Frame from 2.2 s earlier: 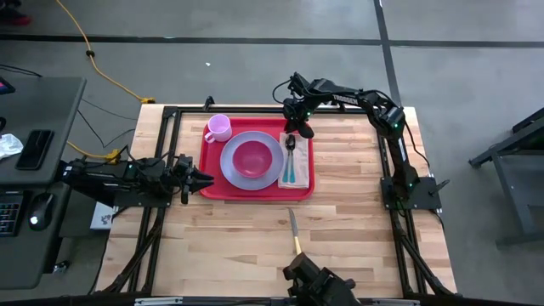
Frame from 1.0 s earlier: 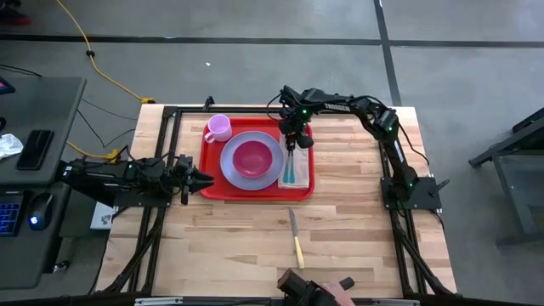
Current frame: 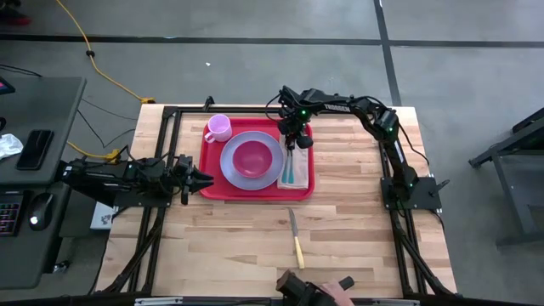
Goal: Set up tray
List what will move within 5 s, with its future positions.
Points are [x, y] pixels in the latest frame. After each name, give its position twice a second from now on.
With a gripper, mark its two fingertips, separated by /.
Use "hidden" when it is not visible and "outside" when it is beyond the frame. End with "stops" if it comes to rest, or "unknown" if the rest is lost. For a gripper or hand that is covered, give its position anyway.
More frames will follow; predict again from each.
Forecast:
robot's right gripper: [287, 141]/[285, 139] [286, 139]/[285, 137] [287, 140]/[285, 137] [286, 141]/[284, 138] [290, 140]/[288, 137] [296, 136]/[296, 133] stops

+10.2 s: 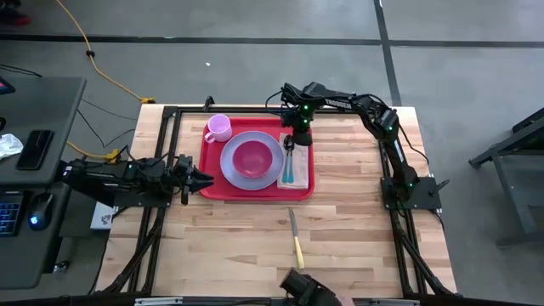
robot's right gripper: [293, 142]/[293, 139] [291, 143]/[290, 140] [293, 141]/[292, 138] [294, 140]/[293, 137] [293, 139]/[292, 136] [293, 140]/[293, 137] [294, 140]/[293, 137] [292, 140]/[292, 137] [290, 140]/[290, 137] [294, 137]/[293, 134] [299, 155]/[298, 152]

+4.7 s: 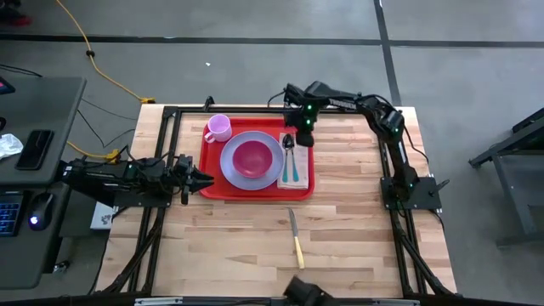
robot's right gripper: [297, 145]/[297, 142] [296, 155]/[296, 152] [293, 152]/[294, 149] [286, 139]/[287, 136] [290, 138]/[292, 135] [290, 137]/[293, 135] [290, 137]/[291, 134] [289, 137]/[291, 134] [289, 140]/[291, 138] stops

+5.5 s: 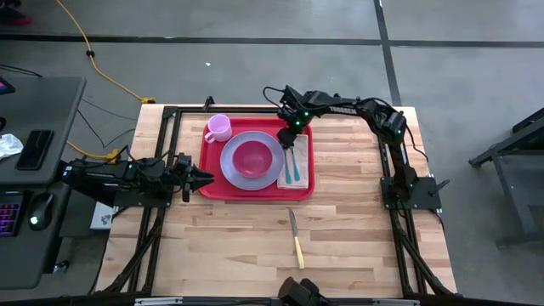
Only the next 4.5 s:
robot's left gripper: [214, 176]/[214, 181] [213, 176]/[214, 181] [213, 176]/[214, 181] [214, 176]/[214, 181] [213, 176]/[214, 181] [213, 176]/[214, 181] [214, 176]/[214, 181] [213, 184]/[212, 189] [206, 202]/[202, 207] [196, 210]/[189, 215]
robot's right gripper: [283, 140]/[284, 138] [281, 138]/[283, 136] [287, 125]/[289, 123] [298, 136]/[300, 134] [301, 154]/[301, 152] [292, 154]/[293, 151] [310, 166]/[312, 164] [317, 163]/[319, 160] [327, 179]/[331, 177] [317, 219]/[321, 216]

